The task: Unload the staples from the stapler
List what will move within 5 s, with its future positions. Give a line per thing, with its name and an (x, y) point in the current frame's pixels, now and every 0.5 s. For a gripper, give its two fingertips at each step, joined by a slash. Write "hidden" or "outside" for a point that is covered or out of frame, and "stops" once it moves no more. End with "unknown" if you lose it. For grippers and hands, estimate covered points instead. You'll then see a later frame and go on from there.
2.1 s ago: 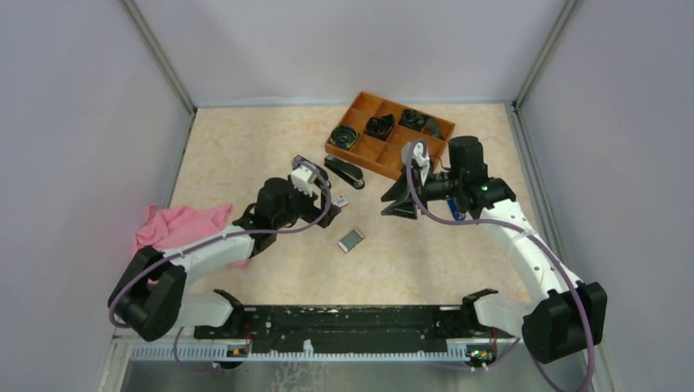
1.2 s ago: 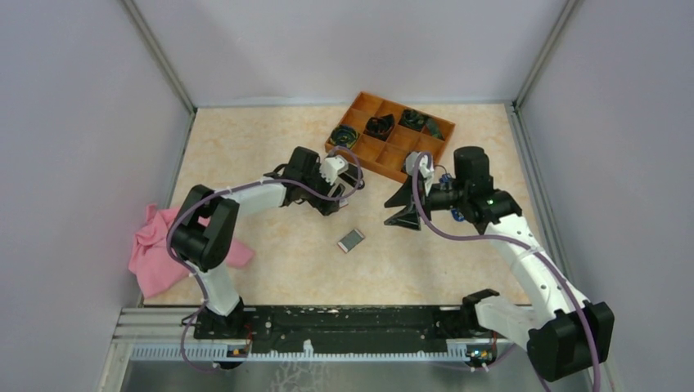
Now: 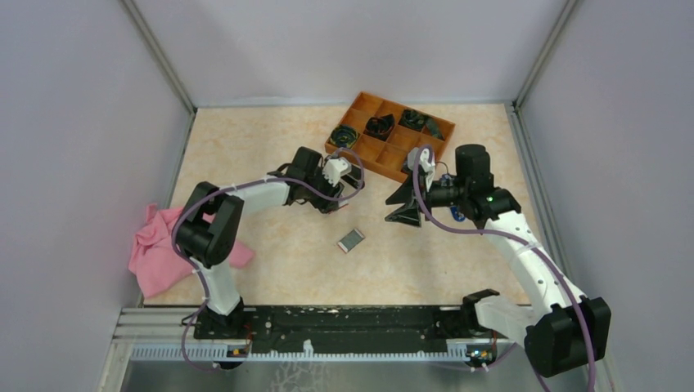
white and red staple box sleeve: (337, 201) (335, 210) (333, 217) (333, 217) (332, 216) (330, 214) (328, 212) (327, 211) (327, 211) (328, 216) (329, 218)
robot's left gripper: (330, 200)/(337, 208) (326, 212)/(333, 219) (316, 214)/(328, 222) (339, 238)/(344, 240) (335, 232)/(341, 232) (323, 216)/(331, 217) (315, 193)/(332, 198) (323, 195)/(338, 201) (329, 198)/(339, 202) (328, 210)/(336, 213) (326, 205)/(340, 211)

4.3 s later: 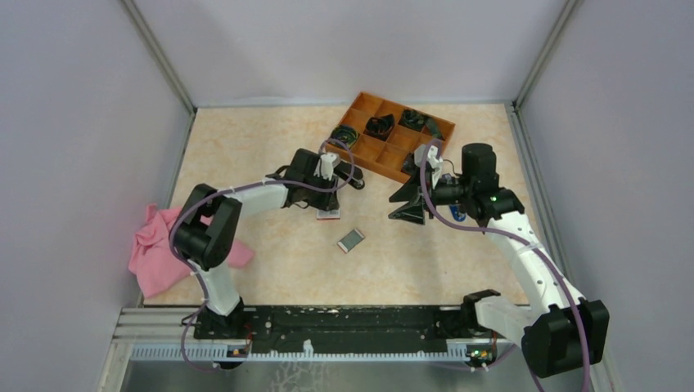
white and red staple box sleeve: (327, 214) (329, 217) (330, 220) (331, 222) (331, 226) (331, 228) (331, 228) (331, 228) hidden hidden (331, 227)
small tray of grey staples: (350, 240) (350, 240) (350, 240) (350, 240) (350, 240) (350, 240) (350, 240) (350, 240) (354, 235) (358, 230) (362, 224)
robot's left gripper: (331, 204)/(338, 207) (327, 210)/(339, 214) (332, 200)/(344, 205) (335, 206)/(344, 210) (336, 215)/(343, 219) (336, 221)/(343, 228) (329, 243)/(332, 245) (336, 256)/(336, 256) (348, 247)/(349, 247) (349, 240)/(353, 241) (353, 229)/(360, 230)
robot's right gripper: (388, 213)/(389, 199) (388, 213)/(389, 199) (388, 213)/(389, 199) (389, 213)/(390, 198) (389, 213)/(390, 198) (390, 221)/(390, 203) (385, 238)/(378, 210) (378, 239)/(370, 214) stops

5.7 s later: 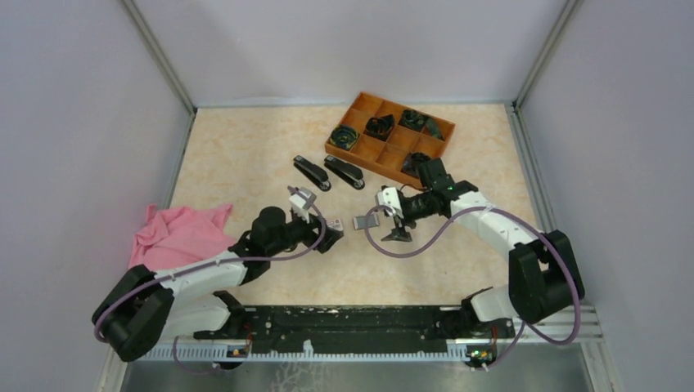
white and red staple box sleeve: (331, 227) (331, 227) (330, 228) (330, 228) (329, 229) (328, 234) (327, 244) stops
robot's left gripper: (325, 220)/(342, 232) (306, 229)/(324, 232) (311, 229)/(326, 230) (312, 231)/(325, 230) (311, 235)/(321, 235) (310, 239)/(320, 239) (310, 242)/(318, 242) (308, 249)/(318, 249) stops
robot's right gripper: (381, 239)/(375, 211) (373, 236)/(366, 206) (370, 236)/(362, 208) (357, 236)/(346, 210) (343, 235)/(335, 216) (339, 237)/(333, 224) (337, 250)/(331, 236) (354, 230)/(349, 206) (370, 235)/(366, 208) (371, 238)/(365, 212) (367, 235)/(364, 217)

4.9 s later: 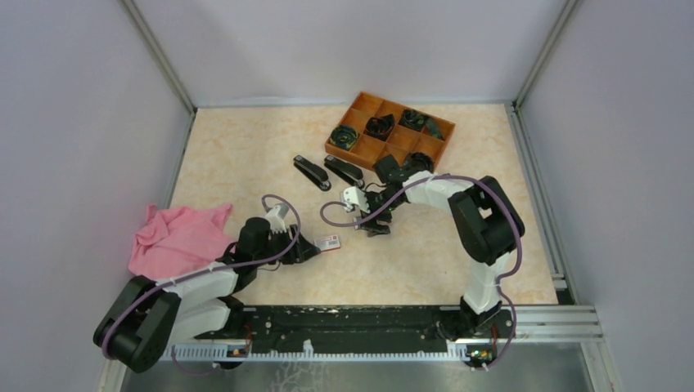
small tray of grey staples: (365, 221) (362, 226) (358, 231) (354, 235) (351, 237) stops
robot's right gripper: (368, 236)/(364, 215) (364, 233)/(361, 222) (360, 242)/(356, 231) (355, 244)/(352, 233) stops

